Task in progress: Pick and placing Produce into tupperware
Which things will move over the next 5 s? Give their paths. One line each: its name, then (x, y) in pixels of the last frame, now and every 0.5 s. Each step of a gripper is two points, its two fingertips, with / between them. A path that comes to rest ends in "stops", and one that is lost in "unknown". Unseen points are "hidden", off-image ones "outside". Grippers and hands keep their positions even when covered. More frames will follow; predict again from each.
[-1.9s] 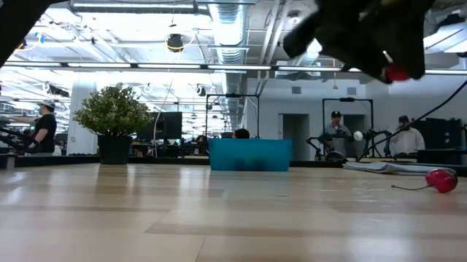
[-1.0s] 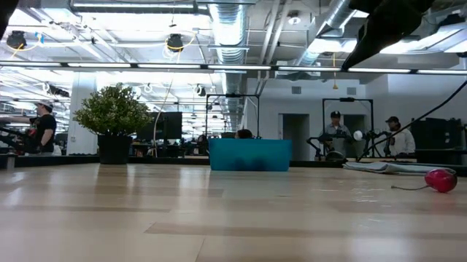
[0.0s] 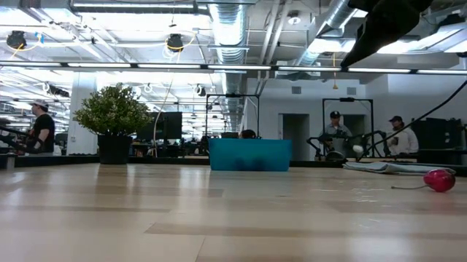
red cherry: hidden hidden hidden hidden (282, 15) (257, 82) (254, 114) hidden hidden hidden hidden
robot's left gripper: outside outside outside outside (283, 23)/(294, 20) (256, 87)/(263, 88) (248, 123)/(254, 125) (252, 133)/(259, 134) (256, 144)/(263, 143) (253, 147)/(265, 148) (272, 120)/(286, 117)

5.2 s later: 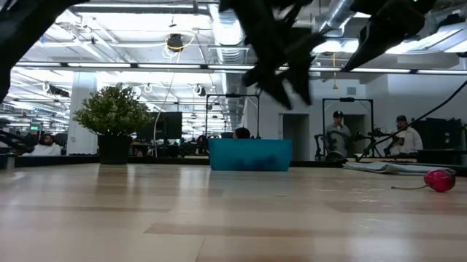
red cherry: (441, 180) (441, 180) (441, 180) (441, 180) (441, 180) (441, 180) (441, 180) (441, 180) hidden (420, 37) hidden
robot's left gripper: (291, 111)/(307, 107) (362, 78)/(392, 68) (414, 123)/(455, 119) (439, 143)/outside (431, 147)/outside (422, 162)/outside (433, 185)/outside (436, 187)/(461, 191) (435, 181)/(455, 183) (432, 36)/(454, 26) outside

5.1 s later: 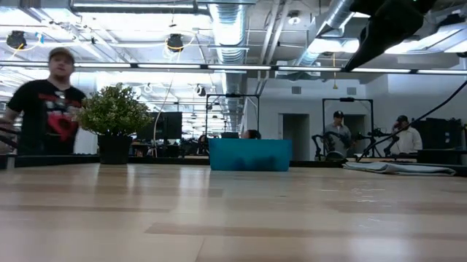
red cherry: hidden hidden hidden hidden hidden hidden hidden (263, 98) (260, 110) (252, 129) hidden
robot's left gripper: outside outside outside outside outside outside (277, 75)/(285, 74) (264, 105)/(271, 104) (261, 115)/(267, 114) (251, 133)/(259, 133) (257, 126)/(272, 124)

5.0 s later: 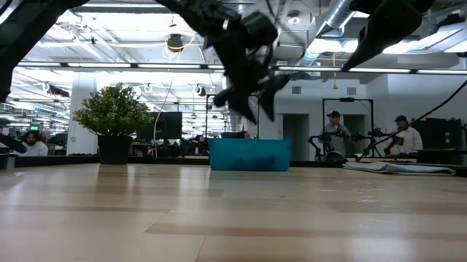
robot's left gripper: (257, 126)/(272, 124) (295, 91)/(311, 84) (382, 66)/(414, 50) outside outside outside outside outside outside outside outside

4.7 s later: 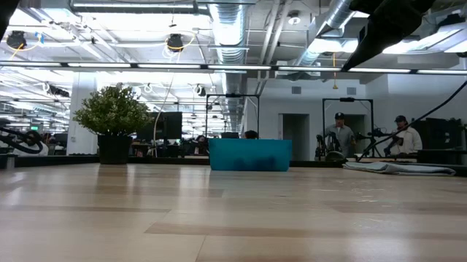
red cherry: hidden hidden hidden hidden hidden (304, 14) (262, 62) (259, 90) (267, 122) hidden hidden
robot's left gripper: outside outside outside outside outside outside (251, 70)/(259, 72) (252, 101)/(259, 102) (269, 120)/(276, 119) (269, 148)/(276, 147) (265, 145)/(281, 143)

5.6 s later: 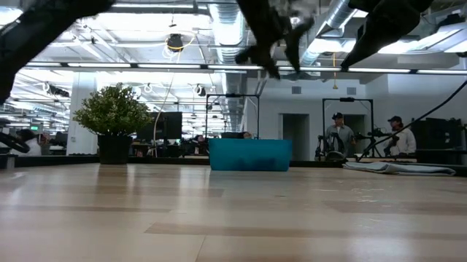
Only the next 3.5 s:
robot's left gripper: (280, 83)/(298, 77) outside (158, 26)/(172, 21) (167, 66)/(172, 49) (139, 38)/(137, 19) (126, 57)/(123, 40) (125, 65)/(119, 48) (125, 65)/(119, 49)
robot's right gripper: (345, 65)/(344, 65) (334, 44)/(335, 48) (350, 10)/(349, 21) (347, 15)/(347, 26) (338, 11)/(342, 19) (331, 48)/(335, 56) (331, 61)/(334, 70) (335, 70)/(337, 79)

